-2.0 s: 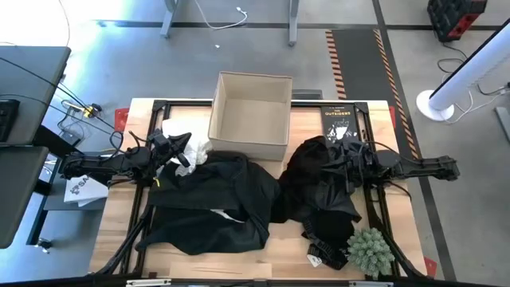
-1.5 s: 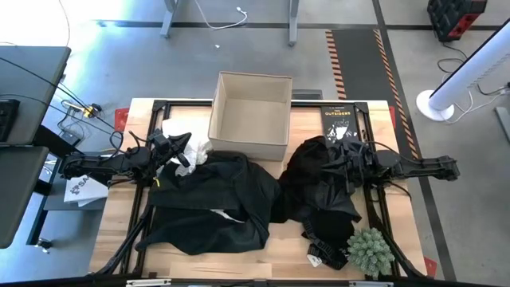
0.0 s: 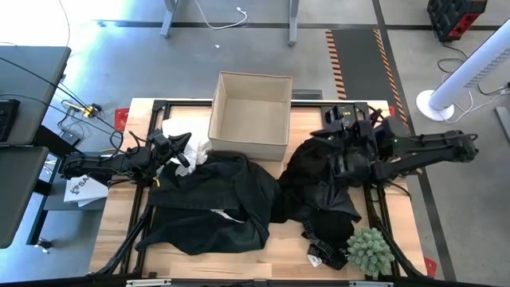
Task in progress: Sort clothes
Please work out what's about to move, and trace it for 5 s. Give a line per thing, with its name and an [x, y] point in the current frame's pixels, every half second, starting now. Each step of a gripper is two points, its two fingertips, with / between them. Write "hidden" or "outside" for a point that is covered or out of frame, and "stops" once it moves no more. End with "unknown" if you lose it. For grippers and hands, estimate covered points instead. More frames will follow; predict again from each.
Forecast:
black garment with white label: [296, 177] [296, 177] [296, 177] [296, 177] [296, 178] [295, 179] [292, 154] [289, 103] [284, 91] [276, 110] [270, 122]
robot's right gripper: [311, 137]/[310, 133] [265, 178]/[264, 175] [260, 189]/[260, 187] [294, 168]/[295, 166] [302, 163]/[311, 156] [301, 174]/[305, 171] [299, 114]/[300, 113] outside outside [234, 79]/[235, 77] [246, 98]/[251, 89]

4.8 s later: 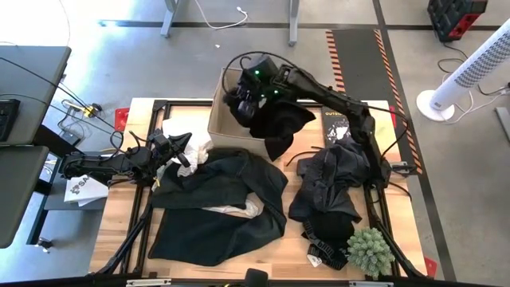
black garment with white label: [272, 121] [268, 123] [265, 125] [262, 122] [259, 120] [256, 118] [252, 117] [250, 116] [250, 116] stops
robot's right gripper: [237, 98]/[239, 92] [272, 122]/[279, 114] [281, 112]/[290, 106] [284, 109]/[284, 108] [274, 106]/[275, 105] [257, 105]/[262, 101] [265, 114]/[270, 109] [295, 152]/[299, 146] [280, 144]/[284, 139] [275, 120]/[280, 116] [267, 113]/[271, 108]

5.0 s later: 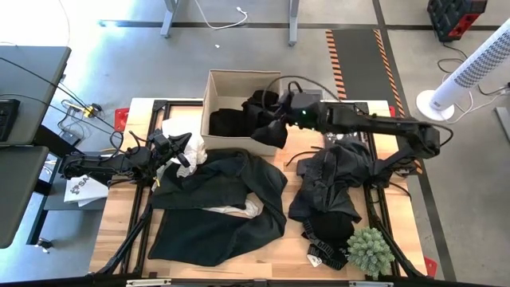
dark grey shorts: [330, 180] [330, 180] [330, 180] [330, 180] [328, 180] [326, 180] [310, 147] [284, 91] [245, 88] [237, 111] [245, 113]
black underwear with lettered waistband: [328, 237] [328, 237] [328, 237] [328, 237] [325, 237] [322, 237] [319, 234] [315, 227] stops
robot's right gripper: [267, 113]/[271, 108] [293, 137]/[299, 134] [256, 114]/[261, 110] [271, 128]/[275, 123] [300, 180]/[307, 175] [307, 189]/[317, 183] [308, 152]/[310, 152] [286, 66]/[286, 66] [239, 56]/[239, 55] [247, 109]/[247, 109] [256, 108]/[260, 103]

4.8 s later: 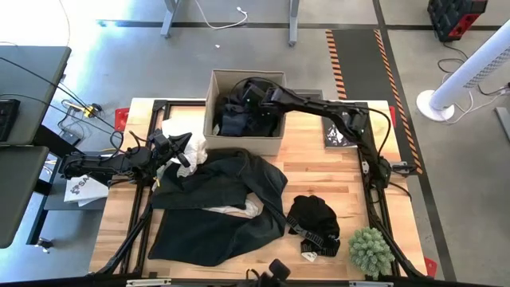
black underwear with lettered waistband: [315, 226] [315, 226] [315, 226] [315, 226] [315, 226] [315, 226] [315, 226] [315, 226] [315, 226] [315, 226] [310, 210]
robot's left gripper: [191, 133]/[191, 134] [191, 133]/[191, 134] [191, 133]/[191, 134] [191, 133]/[191, 134] [191, 134]/[191, 134] [201, 165]/[201, 166] stops
robot's right gripper: [259, 116]/[261, 114] [249, 88]/[256, 83] [228, 119]/[232, 114] [227, 95]/[231, 89] [239, 159]/[240, 149] [250, 210]/[250, 201] [253, 179]/[257, 173] [249, 188]/[251, 179] [296, 230]/[301, 222] [315, 220]/[323, 214] [310, 206]/[311, 205]

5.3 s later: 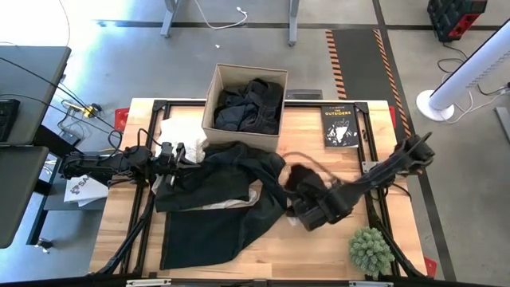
black underwear with lettered waistband: [305, 193] [283, 113] [250, 76] [249, 96] [249, 105] stops
robot's right gripper: [306, 190]/[307, 189] [287, 108]/[288, 108] [253, 74]/[254, 73] [251, 104]/[257, 100] [235, 86]/[242, 81] [239, 114]/[244, 110] [233, 103]/[238, 98] [248, 133]/[251, 124] [261, 191]/[262, 183] [243, 173]/[247, 161] [235, 165]/[240, 153]

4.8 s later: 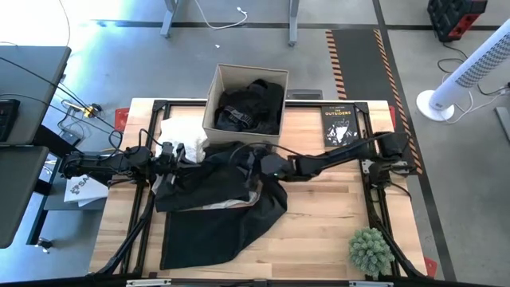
dark jeans: [220, 205] [220, 205] [219, 194] [233, 150] [243, 116] [256, 139] [254, 140] stops
robot's left gripper: [201, 167]/[201, 167] [201, 166]/[201, 166] [190, 151]/[190, 151] [195, 143]/[195, 143] [207, 149]/[207, 149] [205, 148]/[205, 148] [205, 152]/[205, 152] [205, 152]/[205, 152] [205, 152]/[205, 152] [205, 155]/[205, 155] [193, 165]/[193, 165]
robot's right gripper: [237, 167]/[242, 155] [243, 160]/[245, 157] [227, 142]/[227, 142] [230, 71]/[231, 71] [247, 20]/[248, 20] [243, 77]/[244, 76] [236, 79]/[241, 70] [235, 79]/[241, 70] [231, 107]/[236, 101] [245, 98]/[251, 89] [300, 130]/[307, 122]

